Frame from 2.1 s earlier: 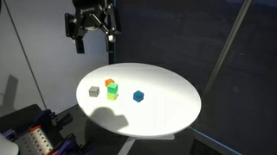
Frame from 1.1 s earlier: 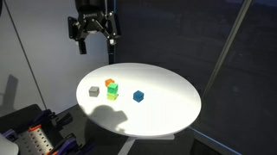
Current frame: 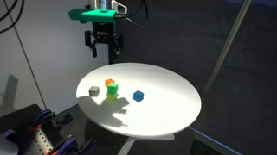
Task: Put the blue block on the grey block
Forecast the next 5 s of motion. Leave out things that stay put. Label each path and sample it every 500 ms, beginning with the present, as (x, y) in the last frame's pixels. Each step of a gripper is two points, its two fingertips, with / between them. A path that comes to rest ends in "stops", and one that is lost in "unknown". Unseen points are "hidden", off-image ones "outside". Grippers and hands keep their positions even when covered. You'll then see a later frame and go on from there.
gripper: (115, 60)/(96, 58) (116, 62)/(98, 60) (116, 67)/(100, 64) (119, 71)/(104, 68) (125, 75)/(113, 71) (130, 78)/(120, 72) (138, 76)/(128, 71) (143, 78)/(133, 73) (143, 78)/(133, 73) (144, 79)/(134, 74) (145, 81)/(135, 76)

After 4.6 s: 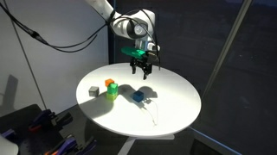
gripper: (144, 79)/(134, 74) (145, 82)/(135, 77) (145, 86)/(135, 81) (146, 89)/(136, 84) (145, 92)/(136, 87) (145, 94)/(135, 89) (145, 96)/(135, 91) (145, 97)/(135, 92) (144, 99)/(135, 94) (143, 98)/(137, 95) (143, 95)/(137, 92)

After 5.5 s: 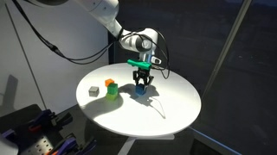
blue block: (141, 90) (140, 82) (135, 76) (126, 73) (119, 71) (117, 71) (115, 70) (113, 70) (113, 70) (112, 70) (108, 68)
gripper: (144, 90)/(137, 87) (144, 82)/(137, 80) (138, 76)/(131, 74) (130, 72)/(122, 71) (123, 71)/(115, 70) (121, 71)/(113, 70) (117, 71)/(110, 69) (114, 70)/(109, 68) (114, 71)/(109, 68) (113, 71)/(108, 68) (109, 68)/(104, 66)

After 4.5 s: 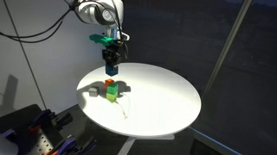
blue block: (112, 70) (108, 68) (102, 67) (96, 66) (90, 65) (90, 70) (90, 75) (91, 77) (92, 78) (92, 80) (92, 82)
gripper: (113, 71)/(108, 68) (109, 68)/(103, 66) (106, 65)/(100, 63) (100, 63)/(94, 61) (93, 65)/(86, 63) (91, 70)/(85, 68) (92, 76)/(85, 74) (92, 78)/(86, 76) (94, 78)/(88, 76) (94, 80)/(88, 79) (96, 82)/(89, 80)

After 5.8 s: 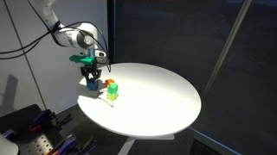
gripper: (95, 84)/(88, 83) (95, 84)/(89, 83) (95, 85)/(89, 83) (97, 84)/(87, 82) (97, 84)/(86, 82) (96, 82)/(85, 79) (98, 76)/(88, 73) (100, 70)/(91, 67) (100, 66)/(91, 63) (99, 61)/(91, 58) (97, 56)/(89, 52)

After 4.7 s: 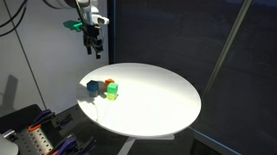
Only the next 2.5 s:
gripper: (98, 59)/(90, 55) (96, 55)/(88, 50) (91, 52)/(83, 47) (89, 48)/(80, 43) stops

